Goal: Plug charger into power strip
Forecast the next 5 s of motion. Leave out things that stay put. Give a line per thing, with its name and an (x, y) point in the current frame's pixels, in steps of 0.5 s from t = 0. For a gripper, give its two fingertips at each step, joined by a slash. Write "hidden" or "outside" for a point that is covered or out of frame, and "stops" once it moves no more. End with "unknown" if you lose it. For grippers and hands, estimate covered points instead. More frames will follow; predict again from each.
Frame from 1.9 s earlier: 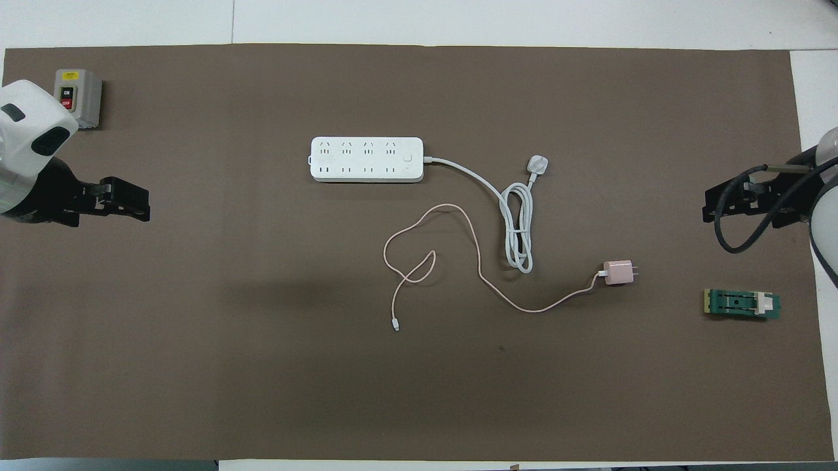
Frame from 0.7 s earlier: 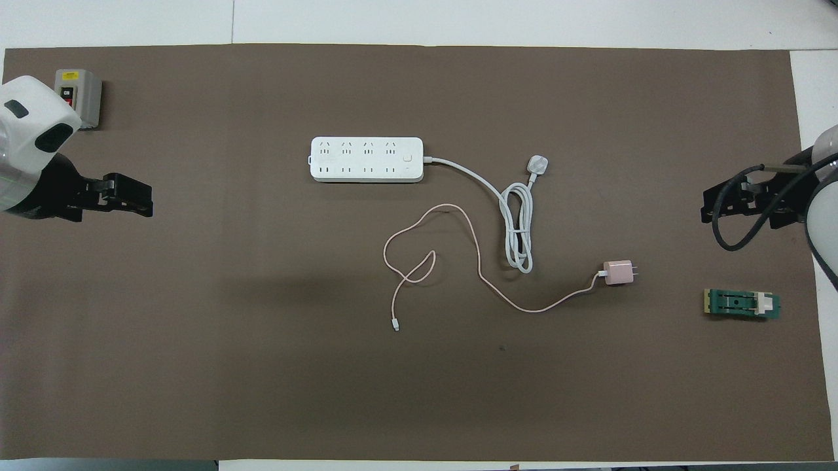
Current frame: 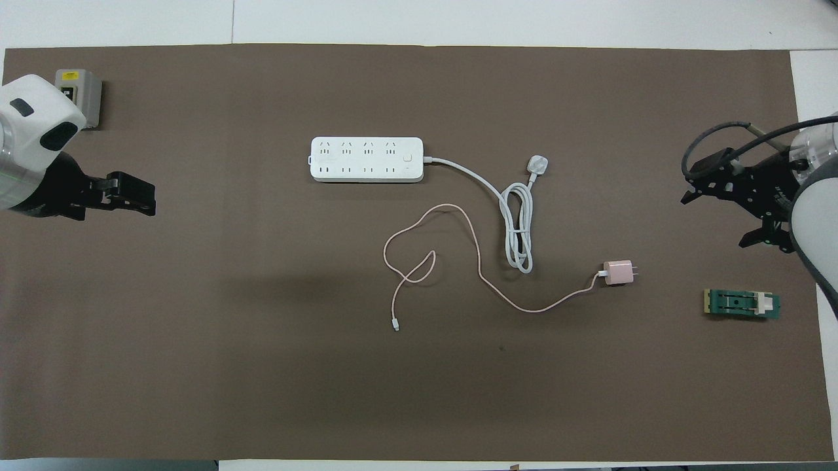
robot's left gripper: (148, 207)/(81, 212) (148, 207)/(82, 212) (145, 218)/(78, 223) (123, 202)/(54, 210) (145, 186)/(94, 210) (240, 156)/(214, 189) (278, 154)/(277, 182) (298, 202)/(306, 220) (326, 205)/(335, 220) (371, 198)/(374, 213) (387, 201)/(390, 215)
robot's right gripper: (738, 240)/(686, 198) (689, 247)/(670, 191) (682, 256)/(673, 204) (652, 270)/(648, 221) (638, 277)/(635, 229) (627, 282)/(622, 234) (623, 285)/(617, 238) (631, 288)/(628, 241) (626, 295)/(622, 249) (628, 301)/(622, 256) (619, 288)/(617, 265)

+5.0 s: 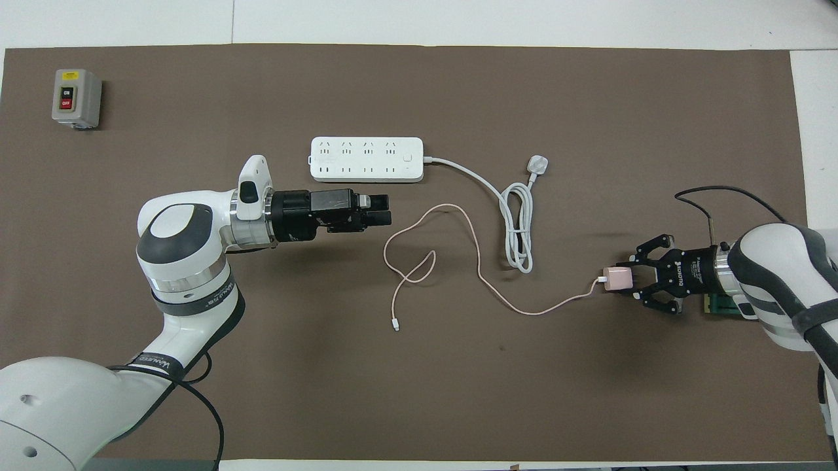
pink charger with cable: (618, 279) (609, 257) (587, 240) (551, 233) (508, 233) (459, 235) (439, 240) (436, 240) (437, 236) stops
robot's left gripper: (386, 200)/(389, 215) (397, 203)/(399, 217) (397, 199)/(398, 216) (400, 201)/(401, 218) (403, 202)/(404, 219) (411, 205)/(410, 221) (415, 206)/(414, 222) (416, 210)/(414, 224) (417, 233)/(414, 244) (421, 233)/(418, 244) (428, 235)/(425, 245)
robot's right gripper: (620, 290)/(617, 265) (613, 270)/(610, 247) (586, 252)/(584, 226) (558, 241)/(558, 215) (508, 258)/(506, 231) (462, 247)/(464, 220) (440, 256)/(442, 229) (439, 255)/(441, 227) stops

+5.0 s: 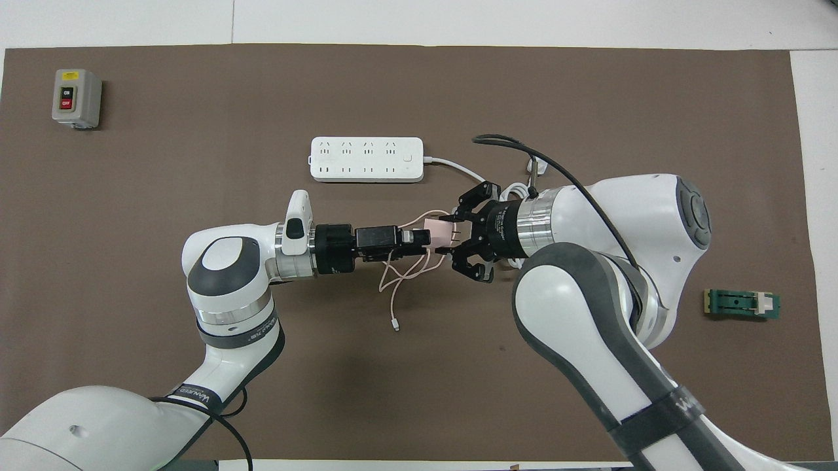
pink charger with cable: (439, 233) (439, 233) (441, 231) (442, 228) (438, 216) (419, 196) (387, 174) (311, 183) (229, 204) (209, 211) (201, 209)
robot's left gripper: (428, 234)/(425, 245) (431, 232)/(428, 241) (439, 230)/(437, 233) (439, 227)/(438, 230) (436, 215)/(435, 218) (417, 194)/(414, 195) (387, 173)/(382, 174) (317, 177)/(307, 179) (231, 198)/(216, 203) (213, 206)/(196, 211) (194, 199)/(175, 204)
robot's right gripper: (440, 249)/(443, 221) (440, 249)/(443, 221) (443, 247)/(446, 220) (443, 245)/(447, 217) (445, 256)/(452, 201) (455, 251)/(461, 195) (501, 249)/(487, 195) (609, 244)/(571, 204) (703, 236)/(651, 208) (740, 218)/(681, 200) (751, 219)/(690, 205)

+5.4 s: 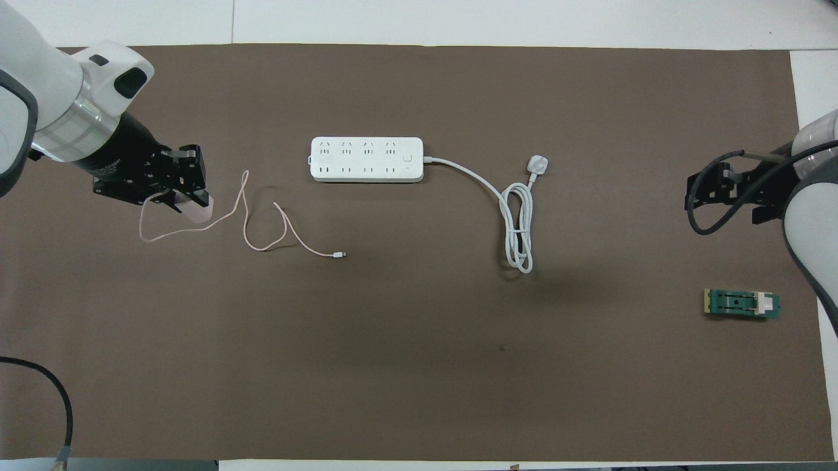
pink charger with cable: (195, 207) (217, 192) (242, 175) (302, 168) (302, 164) hidden hidden hidden hidden hidden hidden
robot's left gripper: (203, 200)/(183, 205) (216, 198)/(196, 207) (251, 169)/(238, 184) (303, 159)/(298, 176) (298, 155)/(299, 171) (316, 167)/(317, 183) (320, 160)/(321, 175) (319, 159)/(319, 174) (318, 158)/(319, 173) (319, 156)/(319, 171) (325, 154)/(324, 169)

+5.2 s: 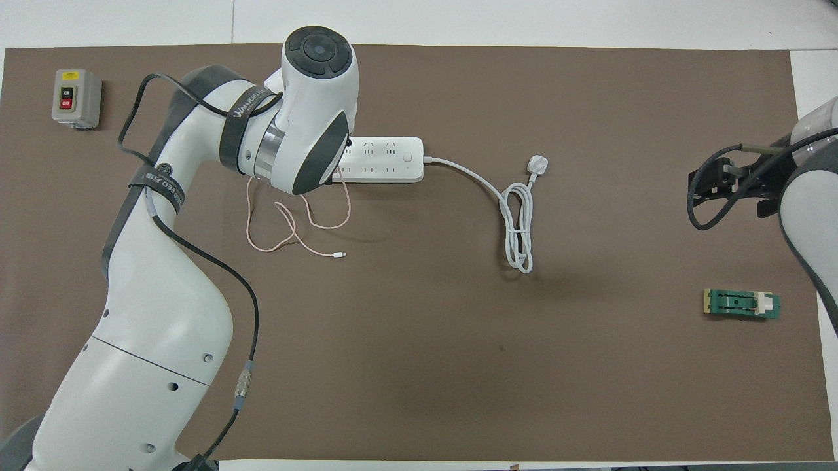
robot's right gripper: (760, 209)/(693, 200) (779, 214)/(709, 204) (789, 212)/(717, 202) stops

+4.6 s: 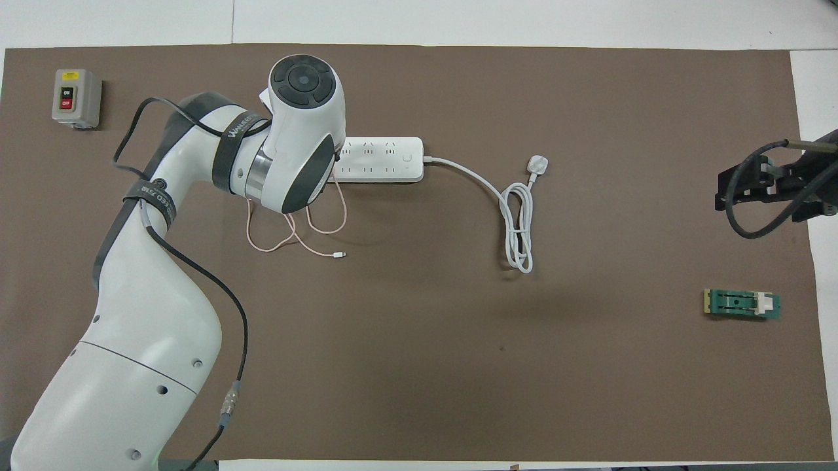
robot's left gripper: (322, 159)/(320, 174) (322, 158)/(319, 175) (274, 120)/(266, 170) (212, 121)/(186, 171) (91, 146)/(35, 187) (58, 192)/outside (118, 206)/(52, 223) (115, 213)/(47, 219) (107, 221)/(37, 223) (104, 219)/(33, 222) (110, 222)/(40, 224)

